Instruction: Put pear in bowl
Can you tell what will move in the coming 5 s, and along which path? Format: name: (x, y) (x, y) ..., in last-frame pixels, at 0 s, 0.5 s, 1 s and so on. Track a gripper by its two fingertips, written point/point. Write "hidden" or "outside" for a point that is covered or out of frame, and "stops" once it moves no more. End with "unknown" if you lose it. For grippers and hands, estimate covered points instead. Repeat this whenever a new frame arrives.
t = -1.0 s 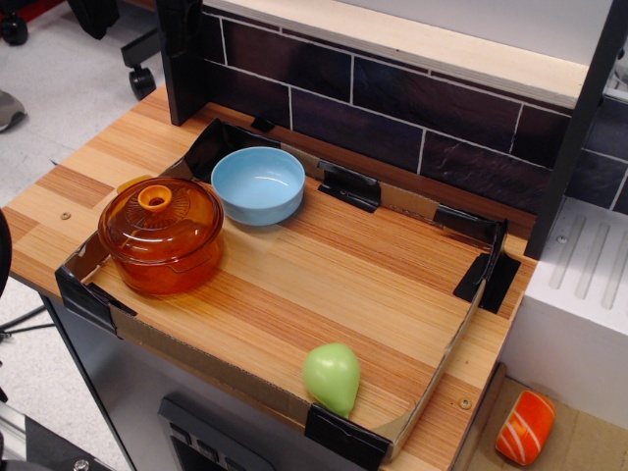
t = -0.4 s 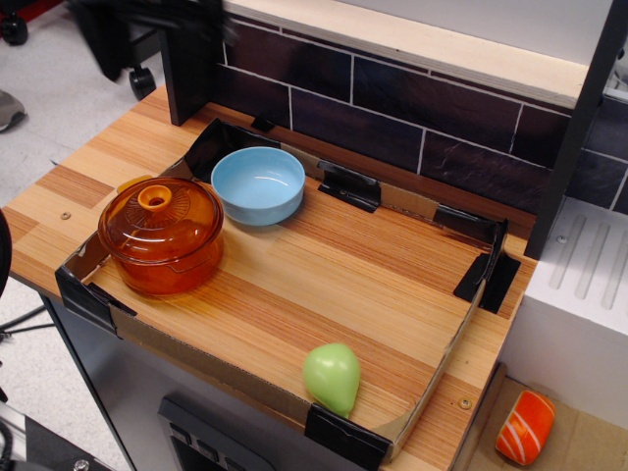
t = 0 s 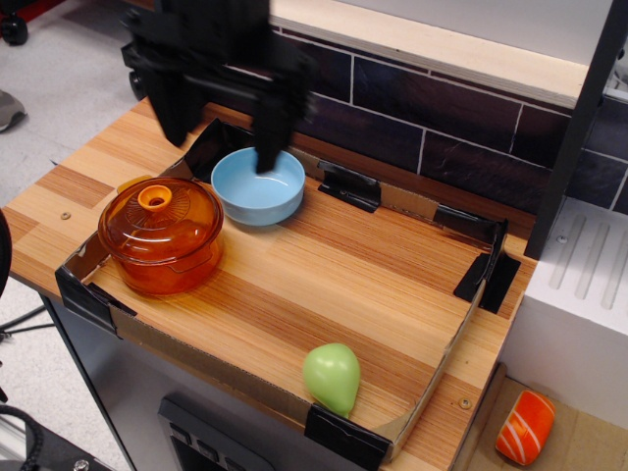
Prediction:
green pear: (332, 378) (332, 378) (341, 380) (354, 382) (366, 384) (356, 350) (293, 197) (283, 110) (272, 118) (255, 152) (256, 163)
black robot gripper: (177, 145)/(263, 173) (236, 242)/(322, 277) (268, 293)/(348, 331) (292, 334)/(366, 372) (317, 374)/(384, 412) (314, 360)/(379, 392) (252, 218)/(324, 230) (249, 137)/(314, 140) (239, 143)/(298, 147) (222, 173)/(280, 180) (215, 149)/(282, 155)

